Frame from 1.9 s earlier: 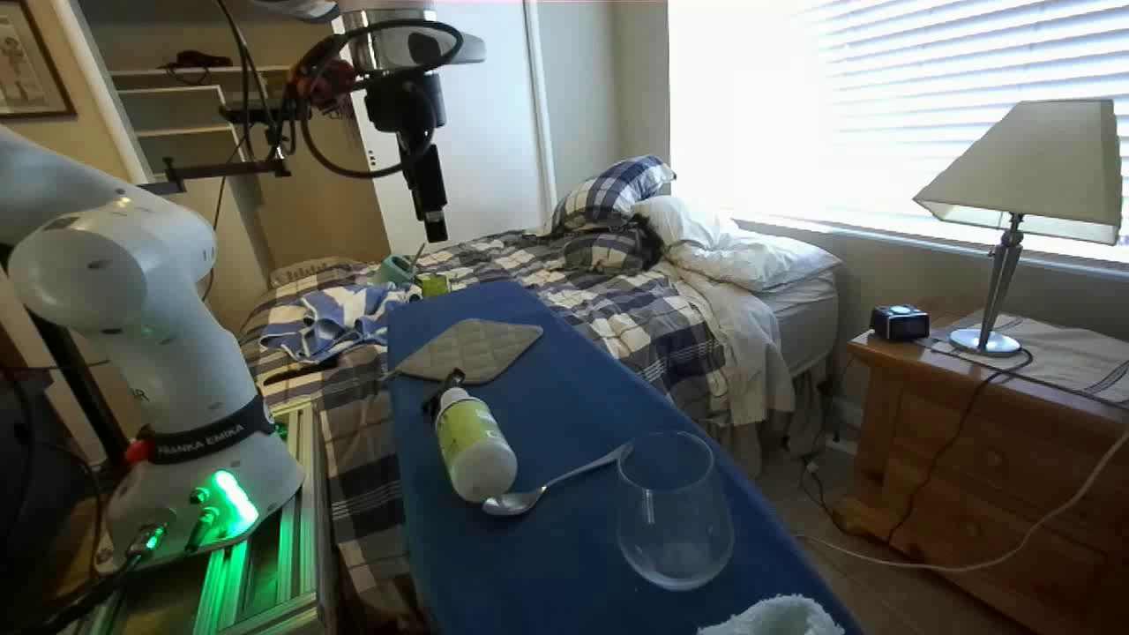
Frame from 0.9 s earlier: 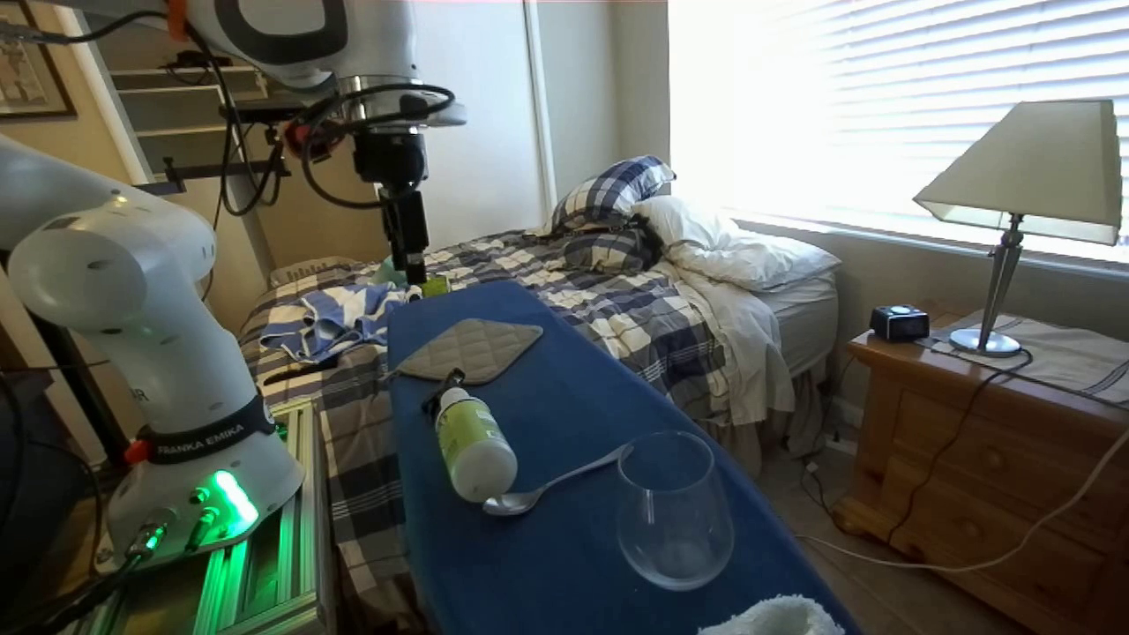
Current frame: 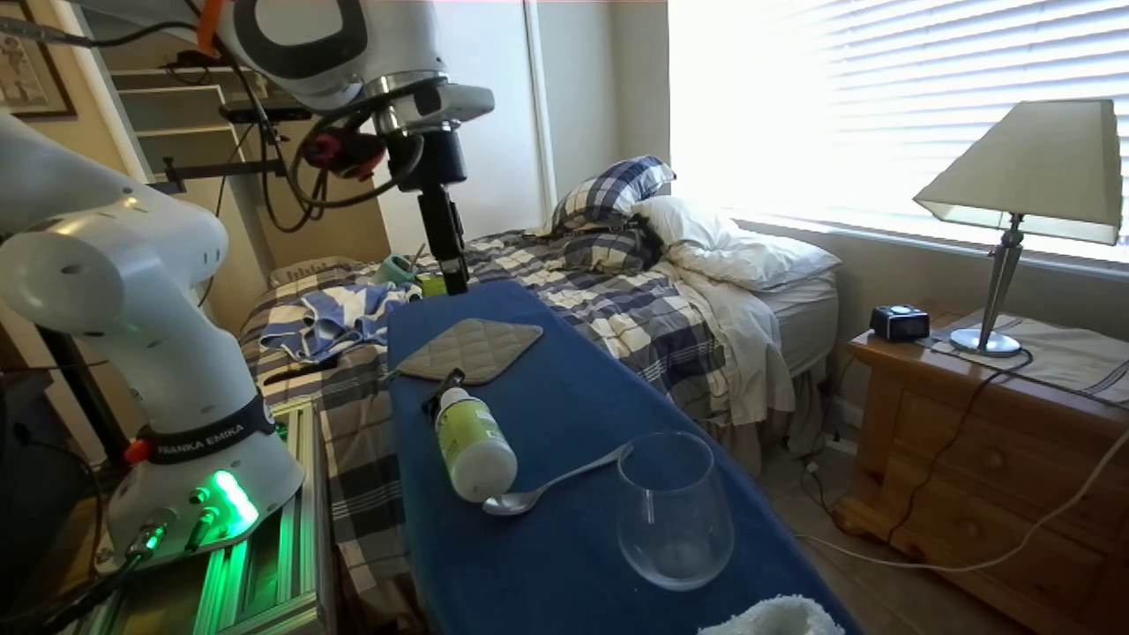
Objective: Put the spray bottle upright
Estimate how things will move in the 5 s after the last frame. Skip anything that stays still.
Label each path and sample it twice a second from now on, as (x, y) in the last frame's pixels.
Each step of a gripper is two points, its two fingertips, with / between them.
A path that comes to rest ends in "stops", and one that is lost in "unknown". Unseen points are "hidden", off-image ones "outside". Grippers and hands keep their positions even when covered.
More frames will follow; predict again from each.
white spray bottle with green label: (469, 439) (469, 439) (469, 439) (469, 439) (469, 439) (469, 439) (469, 439) (469, 439) (473, 437) (486, 423) (488, 404)
gripper: (459, 291)/(462, 281) (430, 355)/(466, 338) (414, 390)/(461, 371) (422, 389)/(469, 368) (421, 394)/(473, 371) (403, 393)/(464, 378) (396, 399)/(456, 388) (411, 401)/(467, 385) (429, 411)/(461, 399) (437, 404)/(462, 395) (442, 380)/(466, 371)

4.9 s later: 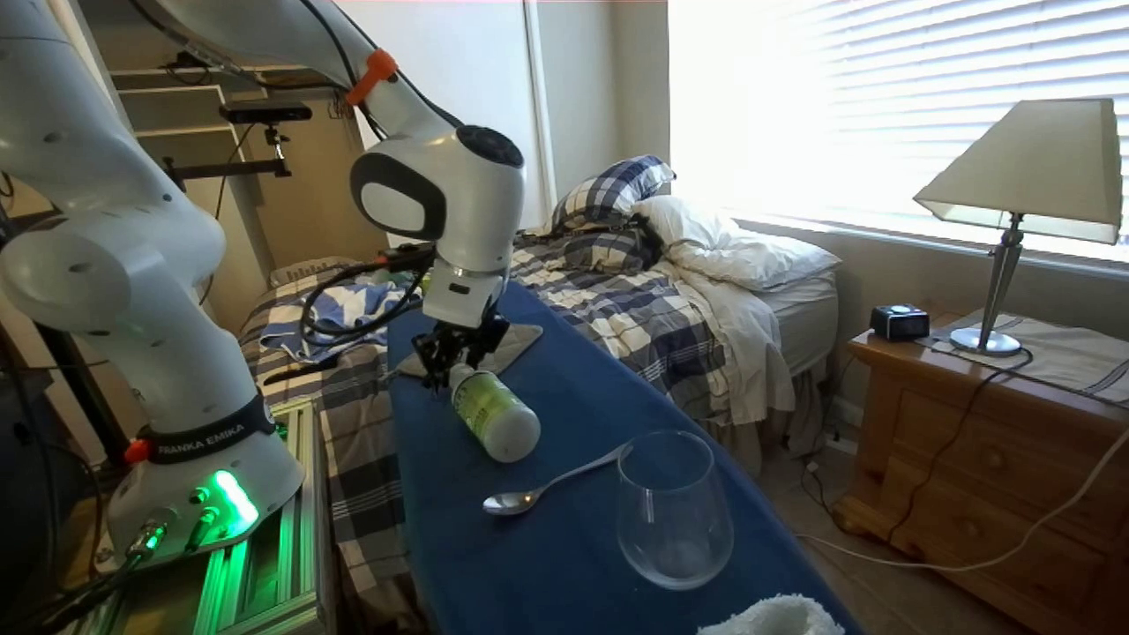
white spray bottle with green label: (489, 407) (484, 384) (497, 358) (502, 347) (496, 345) (490, 342) stops
gripper: (443, 383)/(467, 375) (441, 347)/(465, 340) (459, 312)/(484, 304) (470, 290)/(496, 283) (470, 272)/(498, 267) (462, 267)/(509, 257) (465, 277)/(527, 262) (464, 281)/(524, 265) (457, 277)/(517, 265) stops

